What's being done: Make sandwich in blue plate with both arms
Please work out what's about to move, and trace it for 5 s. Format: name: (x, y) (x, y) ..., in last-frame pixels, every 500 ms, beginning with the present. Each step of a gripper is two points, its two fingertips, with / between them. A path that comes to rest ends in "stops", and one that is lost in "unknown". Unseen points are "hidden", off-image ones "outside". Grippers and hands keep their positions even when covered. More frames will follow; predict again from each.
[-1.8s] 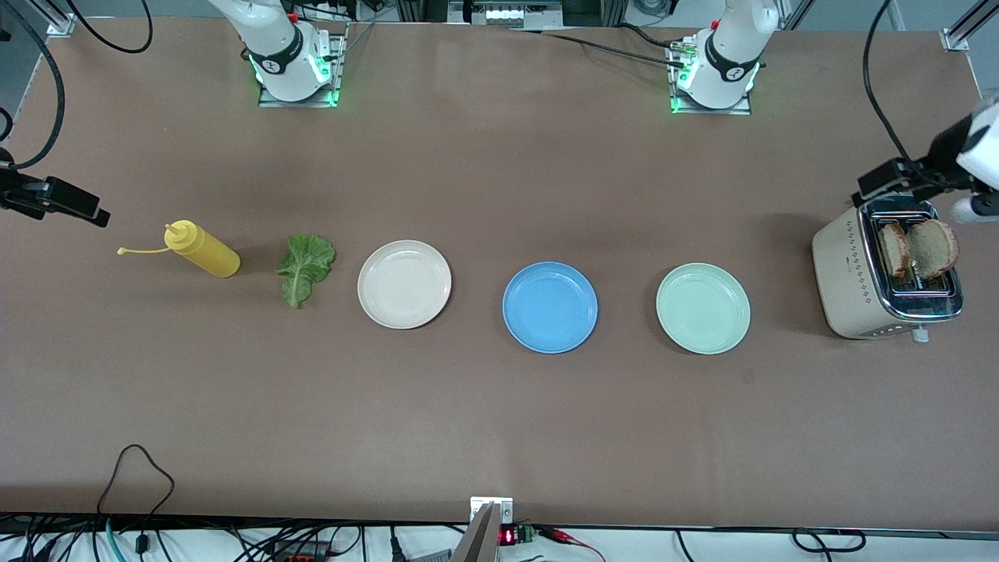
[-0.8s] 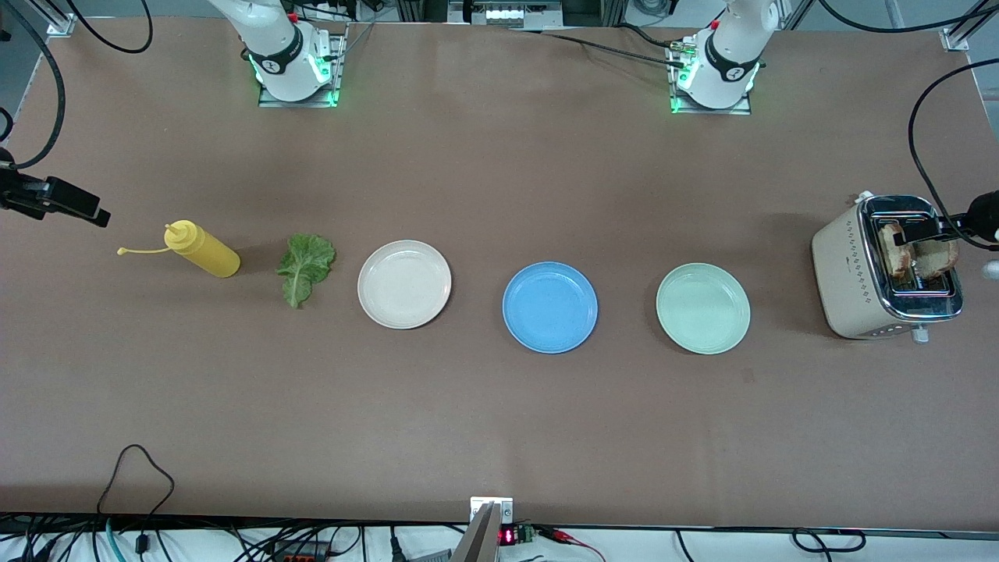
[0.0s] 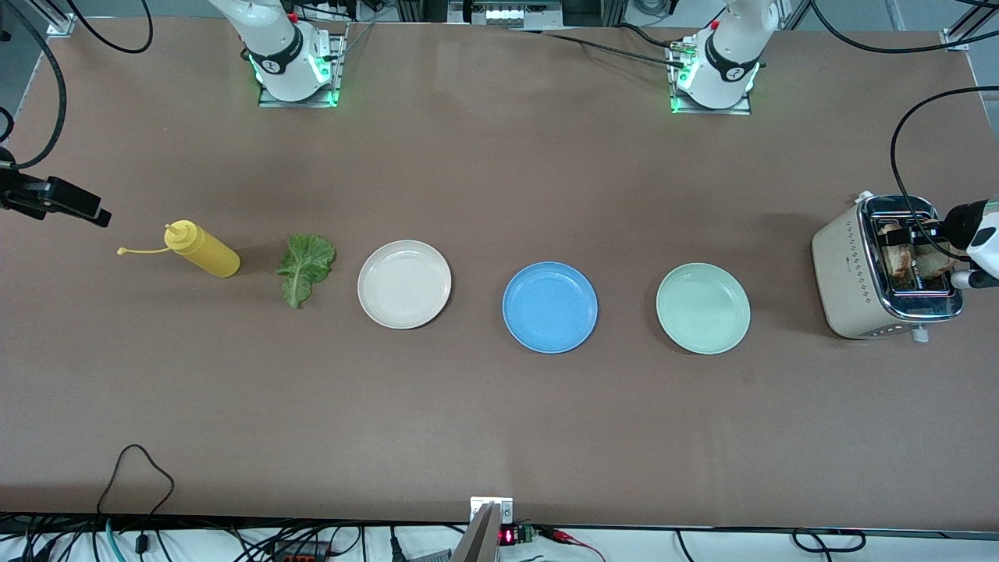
slice of bread: (893, 251) (908, 254) (928, 241) (768, 250) (630, 282) (571, 297) (545, 301) (539, 298) (543, 296) (550, 299) (556, 304)
robot's left gripper: (884, 234)/(913, 230) (895, 235)/(900, 234) (951, 212)/(956, 212) (778, 226)/(783, 226) (630, 261)/(635, 262) (563, 277)/(566, 277) (552, 282)/(555, 282) (540, 277)/(543, 277) (544, 279)/(554, 278) (551, 296)/(584, 291) (584, 310)/(621, 306)
robot's right gripper: (46, 214)/(105, 221) (47, 214)/(106, 221) (48, 214)/(107, 221) (48, 214)/(107, 221) (46, 214)/(105, 221) (44, 214)/(103, 221) (42, 219)/(101, 226) (41, 215)/(101, 222) (58, 220)/(116, 226) (127, 236)/(180, 239) (188, 267)/(234, 270)

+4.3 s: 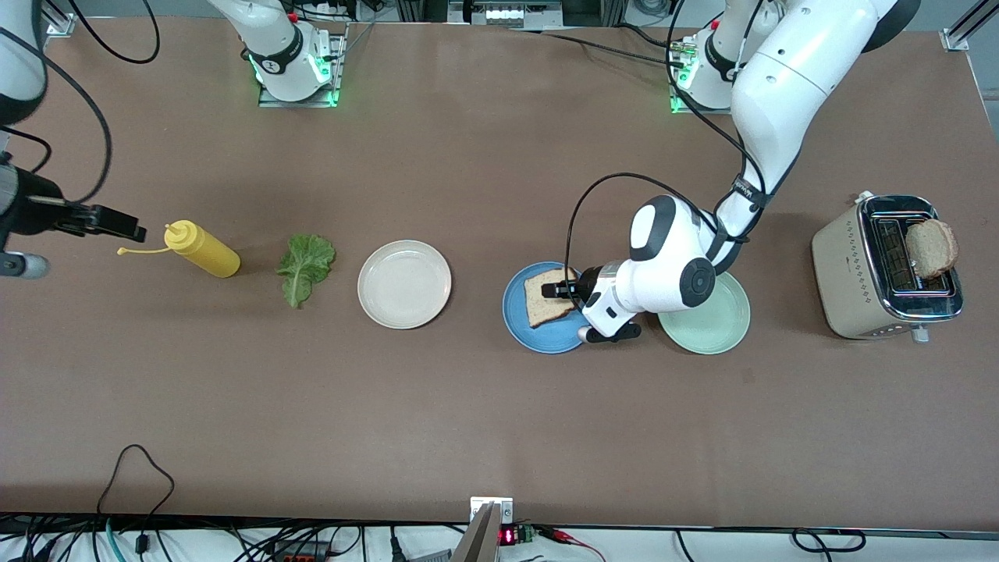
green lettuce leaf: (306, 267) (306, 267) (306, 267) (306, 267) (310, 264) (326, 253) (342, 242) (376, 238) (483, 264) (533, 299) (560, 309)
robot's left gripper: (544, 287)/(567, 284) (567, 309)/(602, 303) (614, 312)/(654, 310) (696, 326)/(741, 321) (825, 317)/(879, 312) (857, 245)/(920, 241) (854, 218)/(915, 212) (851, 210)/(911, 205) stops
robot's right gripper: (89, 231)/(143, 236) (166, 255)/(215, 257) (228, 272)/(269, 278) (277, 288)/(315, 296) (282, 291)/(313, 297) (297, 294)/(300, 294) (279, 282)/(281, 282) (352, 260)/(353, 261) (450, 287)/(450, 289) (500, 318)/(500, 320) (526, 325)/(526, 328)

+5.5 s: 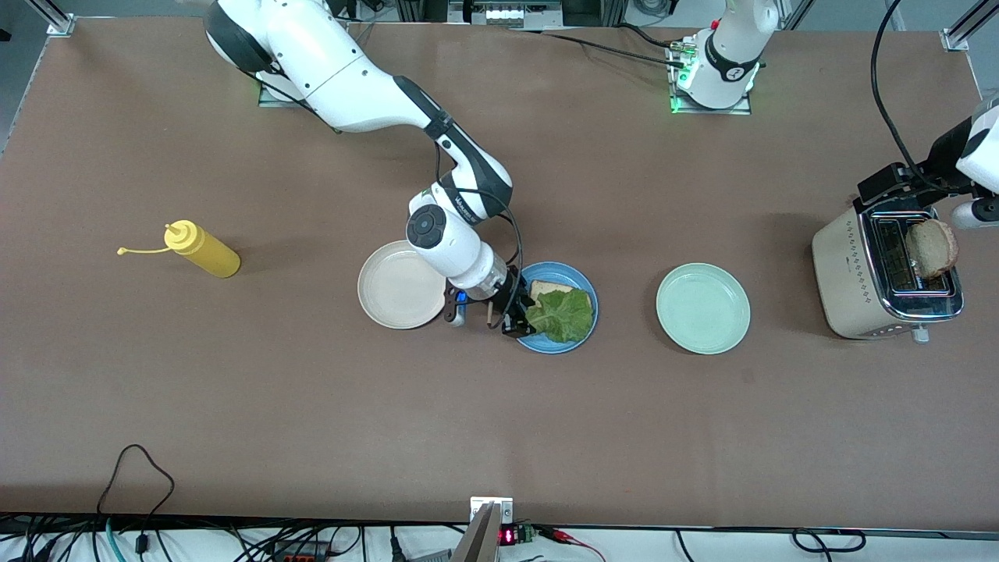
robot's right gripper: (530, 308)/(531, 332) (493, 295)/(502, 336) (400, 285)/(418, 325) (260, 233)/(296, 254) (152, 202)/(194, 202) (104, 201)/(145, 186) (93, 230)/(129, 198) (116, 247)/(142, 210) (144, 252)/(164, 214) (158, 255)/(178, 218) (169, 261)/(188, 225)

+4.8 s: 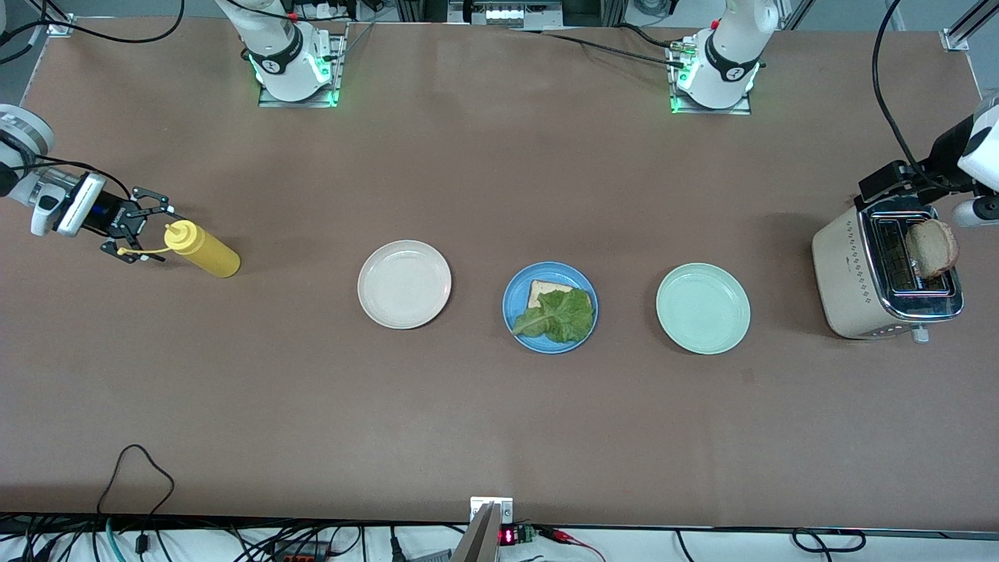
yellow mustard bottle: (203, 250) (203, 250) (203, 250) (204, 250) (206, 254) (207, 258) (203, 267) (199, 278) (244, 279) (288, 279) (361, 271)
robot's right gripper: (166, 259)/(185, 222) (176, 266)/(194, 230) (179, 272)/(198, 235) (196, 276)/(213, 239) (208, 282)/(224, 244) (213, 282)/(227, 246) (222, 281)/(232, 256) (209, 298)/(221, 273) (224, 301)/(236, 275) (273, 297)/(288, 270) (338, 283)/(356, 258)

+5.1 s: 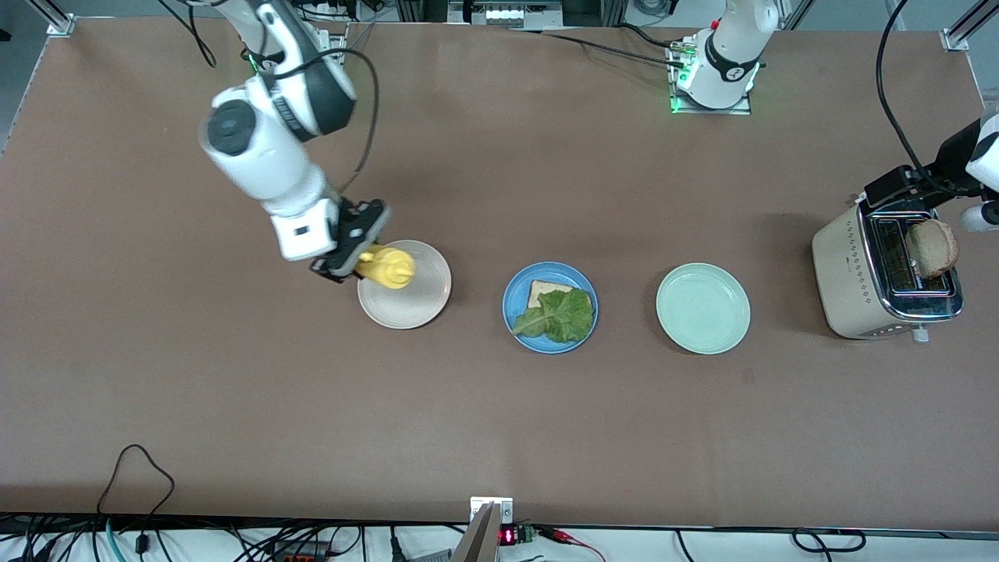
slice of bread: (930, 250) (930, 250) (930, 250) (930, 250) (930, 250) (930, 250) (930, 250) (930, 250) (930, 250) (935, 245) (949, 232)
yellow mustard bottle: (386, 267) (456, 270) (481, 282) (482, 295) (441, 298) (361, 282) (274, 265) (236, 258) (212, 254) (197, 253) (201, 257)
robot's left gripper: (864, 209)/(925, 202) (862, 211)/(921, 204) (860, 209)/(920, 202) (858, 212)/(918, 205) (840, 212)/(900, 207) (845, 213)/(904, 208) (852, 215)/(911, 209) (908, 251)/(962, 236) (961, 256)/outside (922, 243)/(962, 240) (935, 239)/(947, 238)
robot's right gripper: (358, 278)/(375, 255) (427, 278)/(441, 255) (458, 297)/(468, 275) (463, 302)/(474, 282) (419, 316)/(436, 295) (330, 296)/(349, 272) (262, 279)/(278, 251) (200, 265)/(211, 235) (203, 267)/(208, 240) (214, 269)/(218, 245) (225, 278)/(229, 254)

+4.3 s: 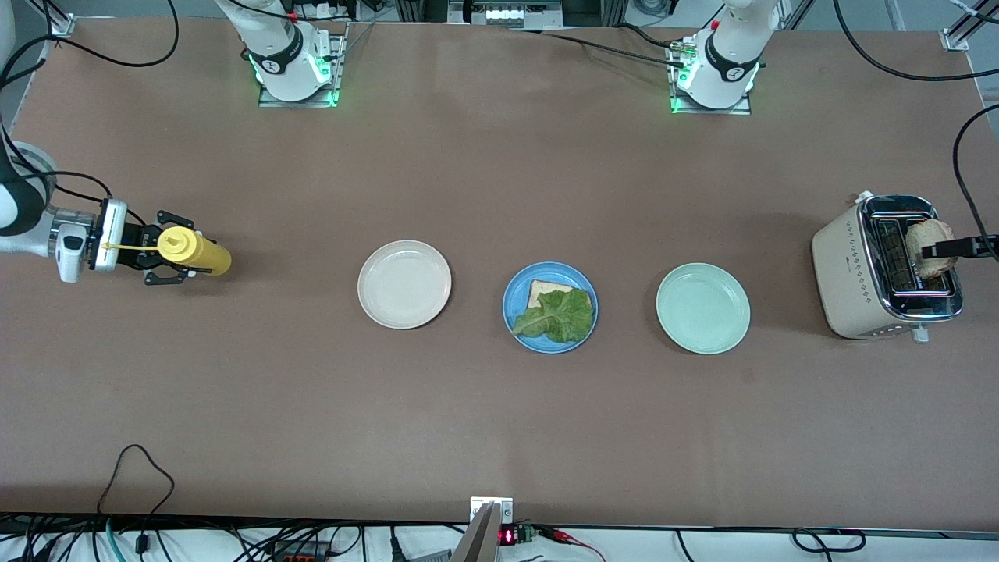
slice of bread: (930, 250) (945, 236) (959, 223) (932, 220) (785, 249) (637, 279) (551, 293) (538, 291) (541, 293) (547, 296) (549, 298)
robot's left gripper: (931, 246)/(975, 243) (926, 241)/(948, 240) (950, 229)/(957, 229) (986, 194)/(994, 195) (758, 233)/(762, 234) (612, 273)/(616, 274) (563, 289)/(566, 289) (546, 280)/(549, 280) (556, 286)/(559, 286) (562, 292)/(573, 291) (568, 314)/(596, 313)
robot's right gripper: (212, 270)/(216, 245) (222, 275)/(225, 252) (226, 282)/(230, 259) (216, 292)/(224, 252) (190, 286)/(201, 247) (145, 281)/(160, 240) (74, 254)/(92, 208) (68, 227)/(90, 175) (99, 201)/(134, 158) (71, 175)/(129, 160) (56, 194)/(118, 189)

